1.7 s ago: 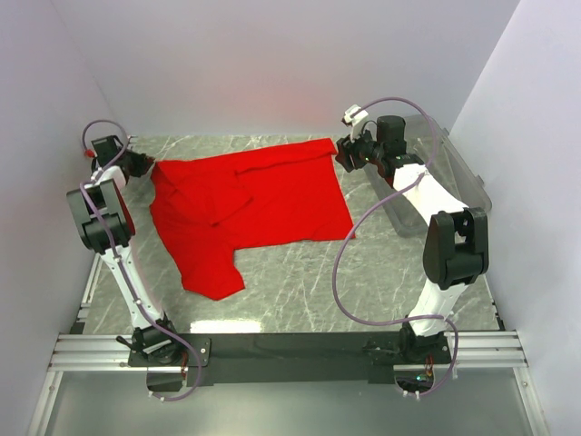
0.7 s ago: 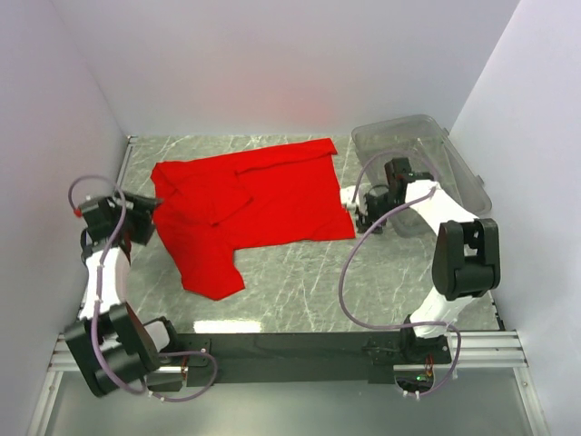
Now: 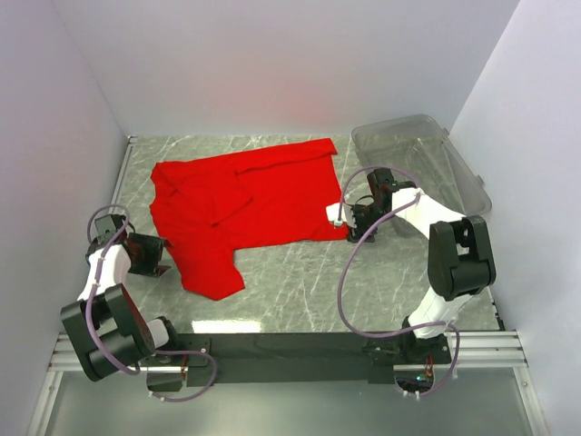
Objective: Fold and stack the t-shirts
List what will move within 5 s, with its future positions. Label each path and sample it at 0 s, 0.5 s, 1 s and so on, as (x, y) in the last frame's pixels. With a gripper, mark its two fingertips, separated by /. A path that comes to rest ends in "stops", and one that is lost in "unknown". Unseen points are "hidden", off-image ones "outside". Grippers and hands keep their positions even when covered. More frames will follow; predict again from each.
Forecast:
red t-shirt: (243, 206) (243, 206) (243, 206) (243, 206) (242, 206) (242, 206) (240, 203) (237, 196) (238, 190) stops
robot's left gripper: (169, 266)/(172, 248) (172, 271)/(175, 256) (173, 260)/(175, 252) (175, 252)/(175, 252) (172, 251)/(172, 251) (170, 246)/(170, 246) (164, 240)/(164, 240) (160, 224)/(160, 224) (157, 207)/(157, 207) (158, 202)/(158, 202) (160, 197)/(160, 197)
robot's right gripper: (352, 242)/(348, 225) (349, 241)/(345, 225) (348, 237)/(345, 221) (348, 238)/(345, 223) (351, 240)/(347, 227) (348, 235)/(348, 235) (353, 213)/(353, 213) (349, 188)/(349, 188) (343, 176)/(343, 176) (339, 168)/(339, 168) (339, 170)/(339, 170)

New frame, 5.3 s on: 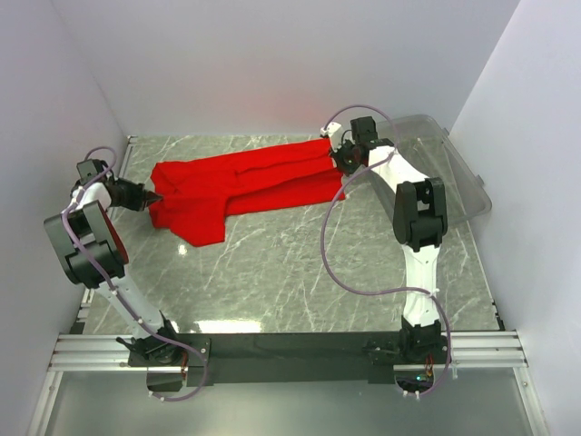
robot's left gripper: (161, 196)/(161, 196) (161, 194)/(161, 194) (162, 194)/(162, 194) (167, 222)/(167, 222) (162, 223)/(162, 223) (161, 213)/(161, 213) (165, 205)/(165, 205) (163, 202)/(163, 202) (162, 199)/(162, 199) (162, 196)/(162, 196) (160, 197)/(162, 190)
robot's right gripper: (339, 170)/(339, 170) (343, 179)/(343, 179) (345, 181)/(345, 181) (355, 200)/(355, 200) (353, 191)/(353, 191) (345, 181)/(345, 181) (344, 177)/(344, 177) (341, 174)/(341, 174) (340, 178)/(340, 178) (338, 173)/(338, 173) (337, 174)/(341, 170)

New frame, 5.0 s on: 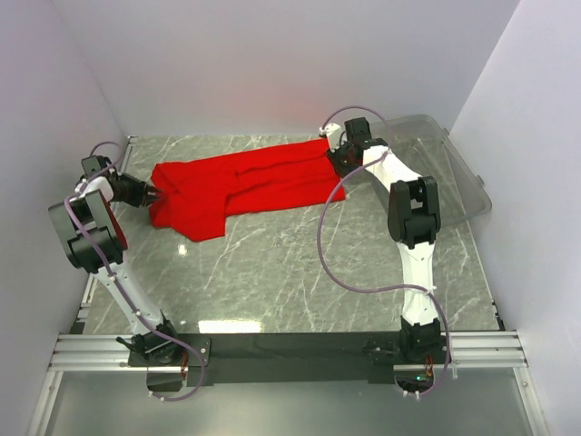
robot's left gripper: (161, 197)/(162, 191) (142, 176)/(148, 166) (176, 232)/(183, 220) (187, 240)/(195, 229) (193, 237)/(193, 237) (185, 195)/(185, 195) (184, 163)/(184, 163) (185, 162)/(187, 155) (163, 147)/(169, 136) (183, 174)/(190, 167) (178, 173)/(186, 168)
robot's right gripper: (337, 174)/(341, 170) (332, 178)/(336, 173) (334, 188)/(336, 181) (334, 196)/(336, 189) (334, 196)/(337, 189) (339, 200)/(341, 194) stops

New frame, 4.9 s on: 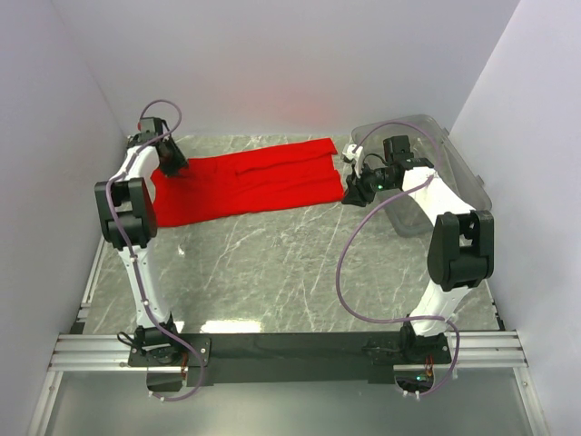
robot's left gripper: (179, 173)/(187, 168) (180, 178)/(190, 173) (181, 176)/(188, 174) (181, 174)/(181, 174) (174, 163)/(174, 163) (165, 161)/(175, 159) (149, 172)/(169, 163) (151, 230)/(164, 212) (153, 237)/(161, 218) (159, 238)/(164, 219) (157, 223)/(160, 213)
robot's right gripper: (342, 202)/(344, 196) (342, 202)/(344, 196) (342, 202)/(344, 196) (342, 202)/(344, 196) (342, 203)/(344, 196) (342, 203)/(345, 197) (347, 202)/(349, 195) (335, 208)/(333, 194) (330, 209)/(328, 196) (330, 200)/(329, 197) (330, 199)/(330, 198)

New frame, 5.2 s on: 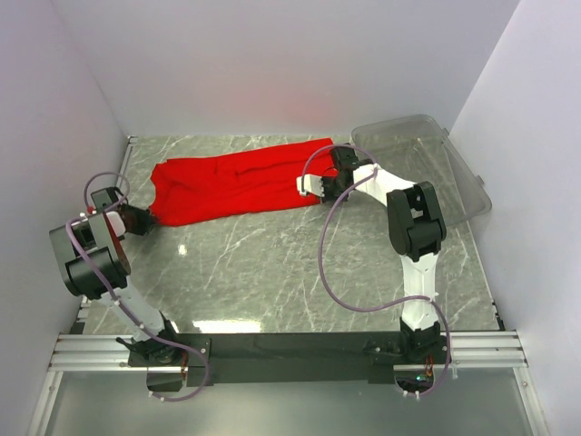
red t-shirt: (244, 182) (243, 183) (251, 204) (240, 226) stops
robot's left gripper: (158, 219)/(158, 219) (146, 203)/(146, 203) (153, 188)/(153, 188) (155, 171)/(156, 169) (134, 169)/(146, 155) (163, 206)/(174, 192) (182, 240)/(191, 225) (182, 236)/(190, 220) (180, 231)/(188, 214) stops
robot's right gripper: (330, 199)/(330, 199) (328, 207)/(328, 207) (316, 259)/(316, 259) (265, 301)/(264, 296) (273, 262)/(276, 245) (299, 208)/(309, 202) (283, 195)/(293, 193) (264, 190)/(275, 191) (254, 175)/(266, 179) (247, 176)/(260, 181) (247, 182)/(256, 186)

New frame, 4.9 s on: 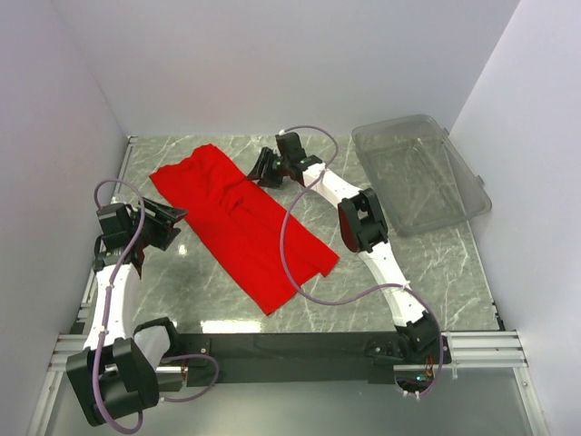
red t-shirt: (243, 226) (243, 226) (243, 226) (250, 221) (263, 211) (268, 208) (269, 208) (269, 208) (263, 221) (258, 234) (257, 234)
robot's left gripper: (179, 228)/(185, 211) (179, 229)/(185, 212) (179, 230)/(186, 212) (179, 232)/(186, 214) (181, 235)/(188, 217) (192, 241)/(198, 225) (227, 267)/(237, 252) (265, 279)/(273, 271) (254, 289)/(254, 289) (241, 312)/(241, 312) (231, 310)/(241, 297)
robot's right gripper: (246, 181)/(256, 186) (249, 186)/(255, 189) (254, 191)/(254, 191) (261, 184)/(261, 184) (286, 172)/(286, 172) (292, 170)/(294, 172) (300, 179)/(316, 179) (305, 188)/(318, 181) (315, 195)/(328, 187) (319, 222)/(327, 210) (339, 283)/(327, 262)

